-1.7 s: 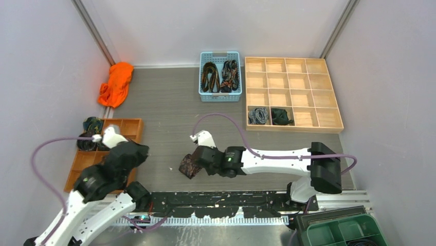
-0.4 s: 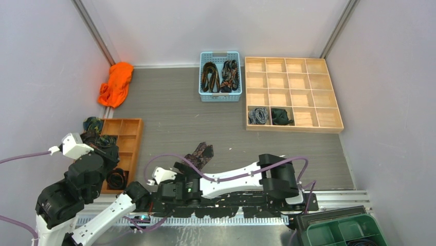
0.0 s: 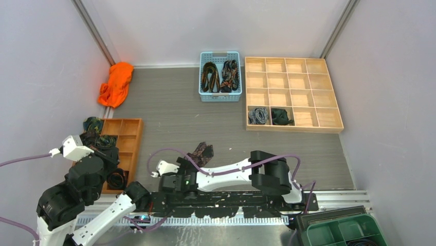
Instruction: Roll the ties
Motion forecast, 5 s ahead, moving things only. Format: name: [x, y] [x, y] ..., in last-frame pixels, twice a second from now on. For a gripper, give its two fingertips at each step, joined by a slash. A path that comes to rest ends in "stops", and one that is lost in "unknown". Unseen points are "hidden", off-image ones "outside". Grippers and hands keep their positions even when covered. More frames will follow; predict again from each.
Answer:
robot's left gripper: [116, 147]/[116, 147] [118, 148]/[118, 148] [118, 149]/[118, 149] [120, 149]/[120, 149] [121, 148]/[121, 148] [121, 147]/[121, 147] [133, 137]/[133, 137] [161, 128]/[161, 128] [181, 131]/[181, 131] [187, 137]/[187, 137] [191, 137]/[191, 137]
robot's right gripper: [187, 181]/[194, 165] [190, 176]/[199, 161] [188, 181]/[195, 162] [188, 177]/[194, 158] [187, 167]/[193, 150] [187, 163]/[193, 152] [182, 160]/[190, 158] [186, 157]/[191, 160] [191, 153]/[195, 158] [195, 153]/[202, 157] [202, 153]/[214, 154]

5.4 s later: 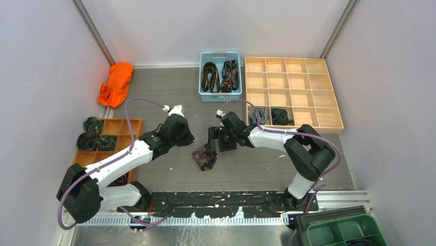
dark brown patterned tie: [205, 157] [205, 157] [205, 158] [207, 155] [210, 151] stops
robot's left gripper: [193, 137]/[193, 137] [196, 142]/[196, 142] [201, 143]/[201, 143] [201, 145]/[201, 145] [205, 145]/[205, 145] [206, 144]/[206, 144] [198, 135]/[198, 135] [210, 137]/[210, 137] [210, 144]/[210, 144] [206, 151]/[206, 151] [207, 151]/[207, 151]
robot's right gripper: [207, 151]/[221, 150] [212, 153]/[227, 151] [209, 184]/[210, 184] [206, 173]/[207, 173] [218, 155]/[218, 155] [222, 156]/[228, 154] [217, 167]/[233, 168] [205, 165]/[213, 171] [206, 162]/[213, 169] [208, 156]/[220, 162] [208, 153]/[220, 160]

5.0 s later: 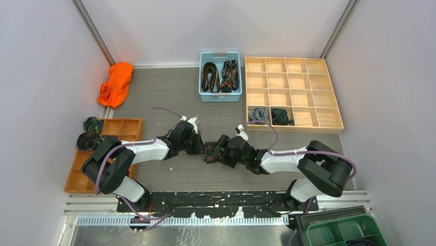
dark brown patterned tie: [213, 152] [216, 150] [220, 149] [221, 149] [222, 148] [223, 145] [222, 142] stops
robot's left gripper: [207, 151]/[207, 151] [212, 148]/[212, 148] [215, 147]/[215, 147] [215, 147]/[215, 147] [215, 147]/[215, 147] [216, 147]/[216, 147] [217, 146]/[217, 146] [213, 147]/[213, 147] [204, 134]/[204, 134] [215, 132]/[215, 132] [228, 129]/[228, 129]
robot's right gripper: [208, 153]/[220, 160] [212, 150]/[225, 159] [214, 155]/[227, 163] [216, 155]/[229, 165] [222, 151]/[230, 161] [222, 144]/[231, 155] [221, 141]/[230, 152] [221, 141]/[229, 148] stops

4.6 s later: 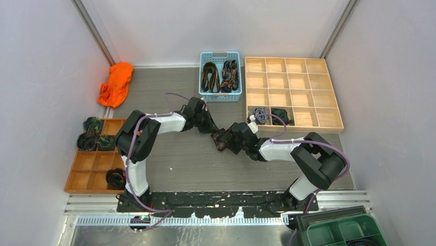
dark brown patterned tie: [221, 140] [222, 141] [223, 142] [223, 143] [233, 149] [245, 139] [255, 112] [258, 98] [257, 97] [254, 100] [251, 101]
robot's left gripper: [219, 131]/[219, 131] [232, 131]/[232, 131] [234, 134]/[234, 134] [234, 134]/[234, 134] [211, 109]/[211, 109] [191, 121]/[191, 121] [194, 121]/[194, 121] [195, 120]/[195, 120] [197, 118]/[197, 118] [196, 121]/[196, 121] [195, 124]/[195, 124]
robot's right gripper: [221, 141]/[229, 148] [220, 140]/[228, 147] [222, 142]/[228, 147] [224, 144]/[227, 146] [232, 148]/[237, 149] [243, 137]/[249, 138] [260, 103]/[266, 104] [258, 93]/[263, 94] [255, 94]/[260, 95] [252, 100]/[257, 101] [247, 105]/[261, 106]

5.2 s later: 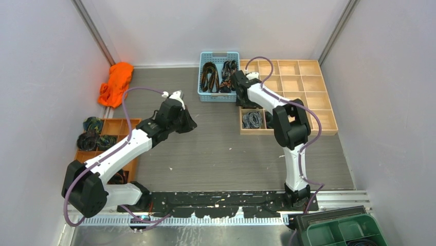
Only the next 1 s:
robot's right gripper: [245, 105]/[260, 106] [244, 95]/[261, 97] [250, 87]/[269, 90]

